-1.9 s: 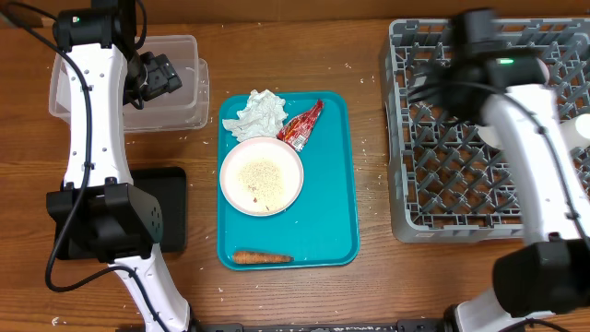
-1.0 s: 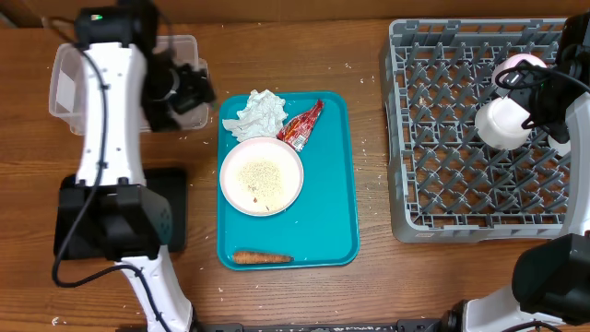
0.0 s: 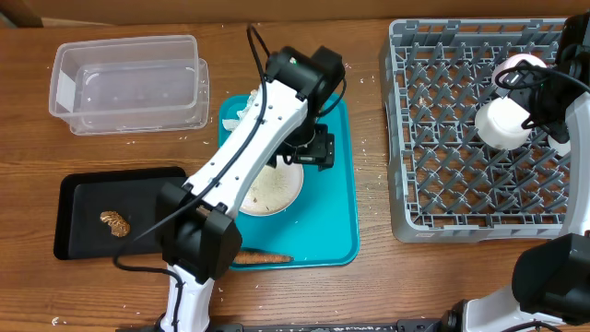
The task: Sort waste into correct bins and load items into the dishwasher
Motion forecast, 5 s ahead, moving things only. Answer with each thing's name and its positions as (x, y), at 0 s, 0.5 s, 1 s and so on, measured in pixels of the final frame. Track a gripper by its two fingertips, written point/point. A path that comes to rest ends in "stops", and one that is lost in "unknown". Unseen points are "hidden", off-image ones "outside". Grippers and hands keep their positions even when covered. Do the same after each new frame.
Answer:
pink plate: (262, 176) (262, 176) (262, 176) (262, 176) (261, 179) (255, 183) (246, 180) (237, 178) (208, 176) (175, 171) (154, 174)
robot's left gripper: (278, 167)/(320, 169) (289, 166)/(327, 165) (291, 169)/(323, 165) (292, 177)/(315, 171) (300, 178)/(308, 176) (299, 183)/(299, 183) (294, 175)/(294, 175) (280, 174)/(280, 174) (251, 172)/(251, 172) (213, 164)/(213, 163) (185, 149)/(185, 149)

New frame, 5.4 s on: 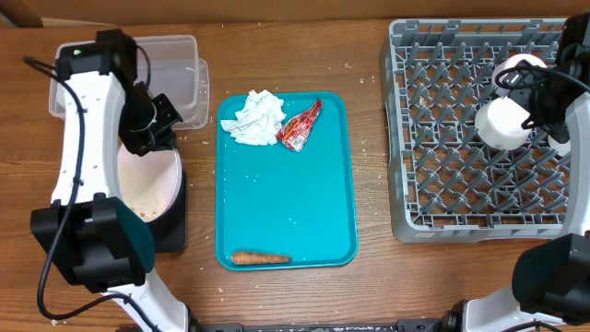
pink plate: (144, 179) (158, 179) (160, 179) (154, 181) (157, 182) (151, 186) (144, 189) (140, 188) (137, 186) (134, 181) (131, 177)
robot's left gripper: (176, 146)/(176, 146) (183, 143)/(183, 143) (182, 144)/(183, 144) (174, 143)/(175, 143) (172, 142)/(172, 142) (158, 147)/(158, 147) (147, 147)/(148, 147) (130, 151)/(130, 151) (128, 152)/(128, 152) (123, 151)/(123, 150) (116, 150)/(116, 150)

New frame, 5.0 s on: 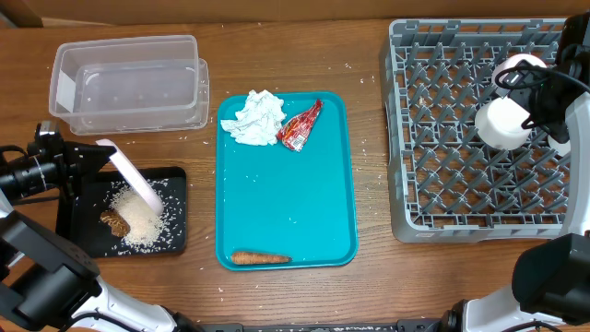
pink plate: (131, 177) (134, 179) (182, 161) (235, 165) (279, 171) (286, 182) stops
robot's left gripper: (116, 150)/(116, 150) (122, 151)/(122, 151) (186, 140)/(187, 140) (286, 149)/(286, 149) (320, 166)/(320, 166) (316, 182)/(329, 184) (295, 170)/(309, 171) (174, 146)/(215, 128) (144, 153)/(185, 127) stops
robot's right gripper: (506, 92)/(550, 123) (507, 92)/(550, 123) (507, 92)/(550, 123) (507, 92)/(550, 123) (507, 92)/(550, 123) (507, 92)/(550, 123) (506, 92)/(550, 123) (499, 91)/(540, 122) (399, 101)/(437, 118) (294, 153)/(335, 139) (307, 176)/(336, 167)

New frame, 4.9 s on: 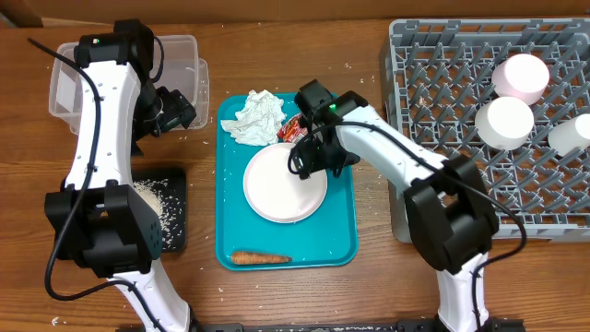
pink plate: (285, 183) (285, 182) (293, 166) (338, 106) (446, 39) (465, 17) (475, 28) (476, 38) (478, 42) (474, 48) (470, 58)
robot's right gripper: (304, 174)/(337, 163) (318, 177)/(328, 173) (327, 172)/(327, 172) (390, 97)/(390, 97) (510, 44)/(510, 44) (527, 19)/(528, 19) (520, 31)/(520, 31) (513, 40)/(513, 40) (515, 45)/(515, 45) (502, 46)/(502, 46) (472, 56)/(504, 54)

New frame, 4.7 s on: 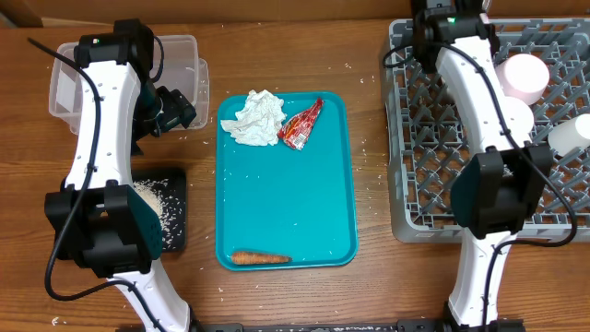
pink plate: (469, 51) (471, 64) stops
robot's left gripper: (145, 153)/(185, 126) (145, 153)/(185, 126) (145, 153)/(185, 126) (145, 153)/(185, 126) (145, 153)/(185, 126) (145, 143)/(184, 116) (182, 152)/(221, 130) (235, 167)/(269, 161) (214, 211)/(259, 206) (215, 280)/(255, 267) (237, 271)/(243, 269)
robot's right gripper: (485, 48)/(499, 47) (453, 63)/(501, 65) (375, 51)/(420, 66) (329, 76)/(370, 88) (281, 132)/(320, 135) (321, 129)/(366, 137) (459, 98)/(511, 129) (528, 100)/(576, 142) stops

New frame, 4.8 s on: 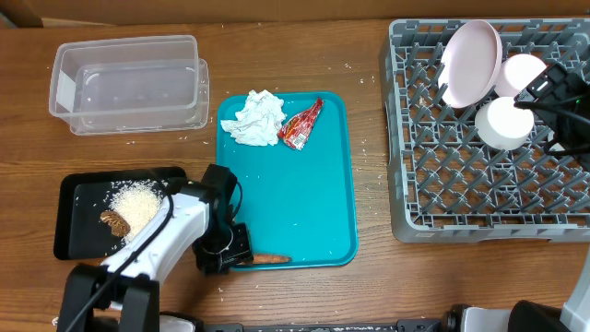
orange carrot: (259, 258) (261, 250) (262, 242) (266, 237) (268, 235) (273, 229) stops
robot's left gripper: (228, 273)/(251, 265) (239, 268)/(244, 266) (246, 250)/(249, 249) (247, 242)/(251, 241) (251, 230)/(252, 230) (254, 226)/(261, 224) (258, 203)/(268, 202) (250, 186)/(274, 182) (258, 207)/(282, 204) (262, 205)/(288, 203) (254, 213)/(282, 210)

